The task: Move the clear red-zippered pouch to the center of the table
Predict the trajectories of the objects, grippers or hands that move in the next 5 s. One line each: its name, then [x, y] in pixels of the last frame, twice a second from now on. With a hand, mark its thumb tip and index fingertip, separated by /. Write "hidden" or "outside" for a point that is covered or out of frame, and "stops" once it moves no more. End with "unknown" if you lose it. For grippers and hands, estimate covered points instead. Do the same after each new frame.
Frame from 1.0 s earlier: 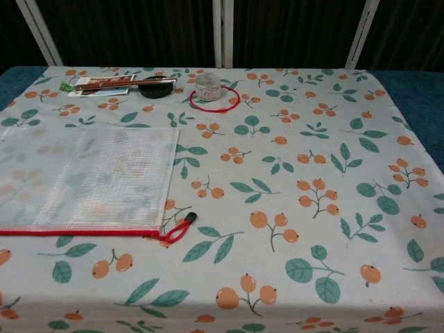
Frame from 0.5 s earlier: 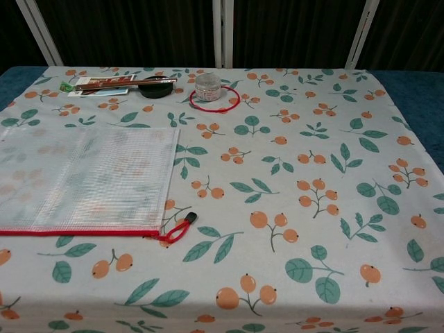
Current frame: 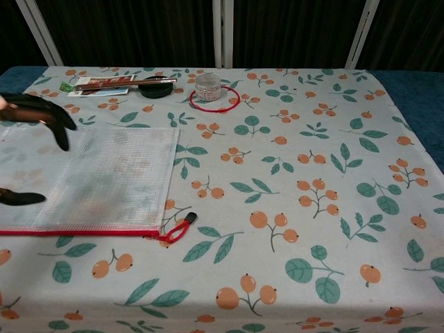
clear red-zippered pouch: [72, 177] [72, 177] [73, 177] [81, 179] [85, 179] [85, 176] [80, 173] [71, 160] [60, 151] stops
left robot hand: [44, 198]/[67, 149] [131, 226]/[148, 190] [169, 243]/[184, 218] [177, 254]/[190, 232] [180, 251]/[191, 234] [186, 238]/[192, 228] [182, 230]/[186, 225] [159, 143]/[162, 138] [96, 74]/[99, 67] [51, 41]/[47, 35] [51, 33]/[46, 28]
right robot hand: outside outside outside outside outside outside outside outside [432, 65]/[441, 3] [266, 60]/[239, 0] [171, 78]/[123, 29]

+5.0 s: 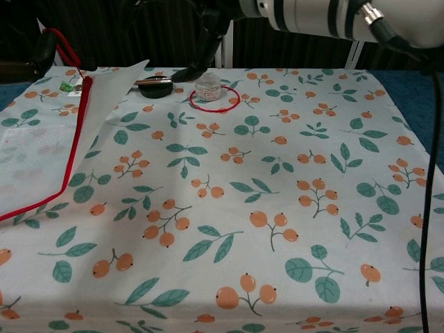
clear red-zippered pouch: [58, 148] [57, 147] [55, 142] [65, 120] [105, 90] [165, 78] [217, 83] [241, 92] [242, 134] [258, 165] [262, 171]
left robot hand: [51, 33]/[46, 28] [45, 30]/[40, 26] [40, 30]/[35, 26] [28, 39]/[24, 35] [48, 75]/[48, 70] [74, 120]/[77, 114] [74, 150]/[77, 144] [50, 161]/[53, 155] [51, 152]/[59, 99] [21, 138]/[12, 81] outside
right robot hand: [171, 78]/[123, 29] [118, 92]/[86, 50] [98, 83]/[76, 47] [90, 38]/[86, 25] [115, 9]/[113, 6] [175, 0]/[173, 0] [246, 0]/[243, 0] [292, 1]/[287, 0] [301, 70]/[296, 63] [365, 168]/[317, 105] [413, 157]/[368, 72]

